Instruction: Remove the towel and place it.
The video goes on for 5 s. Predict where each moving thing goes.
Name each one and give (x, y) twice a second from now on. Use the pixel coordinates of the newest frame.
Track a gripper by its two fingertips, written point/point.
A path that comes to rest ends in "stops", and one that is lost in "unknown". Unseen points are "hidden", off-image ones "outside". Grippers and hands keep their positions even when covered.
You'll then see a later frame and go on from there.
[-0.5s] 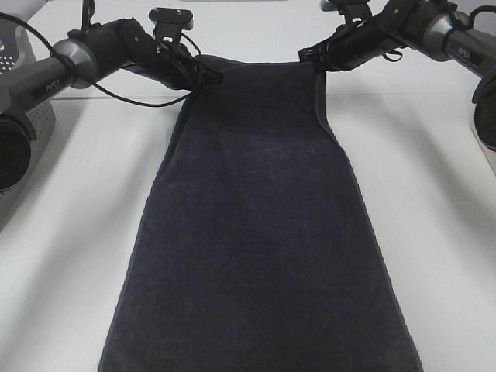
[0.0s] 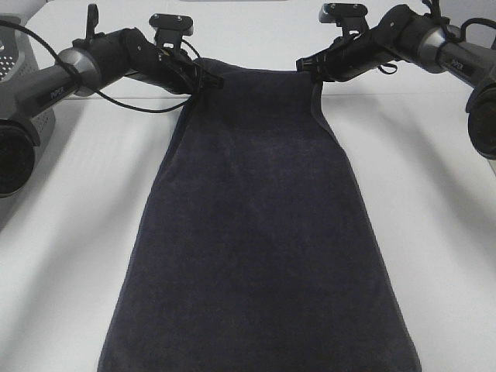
dark navy towel: (257, 243) (257, 247) (256, 251) (256, 251) (257, 251) (260, 249) (261, 249) (261, 249) (261, 249) (264, 247) (267, 244)
right gripper: (298, 63)/(299, 69) (302, 62)/(306, 72) (306, 61)/(312, 74) (297, 84)/(300, 91) (302, 93)/(304, 98) (315, 93)/(318, 98) (321, 84)/(328, 93) (321, 78)/(333, 90) (321, 84)/(329, 93) (327, 87)/(333, 95) (333, 82)/(342, 93)

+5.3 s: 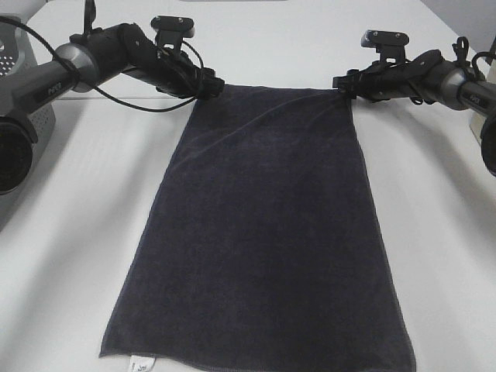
left gripper: (224, 82)/(216, 93) (224, 82)/(217, 93) (224, 77)/(217, 91) (192, 49)/(187, 61) (128, 8)/(122, 5) outside outside outside outside outside outside
right gripper: (333, 82)/(342, 93) (340, 69)/(342, 82) (348, 48)/(343, 66) (354, 22)/(344, 48) outside outside outside outside outside outside outside

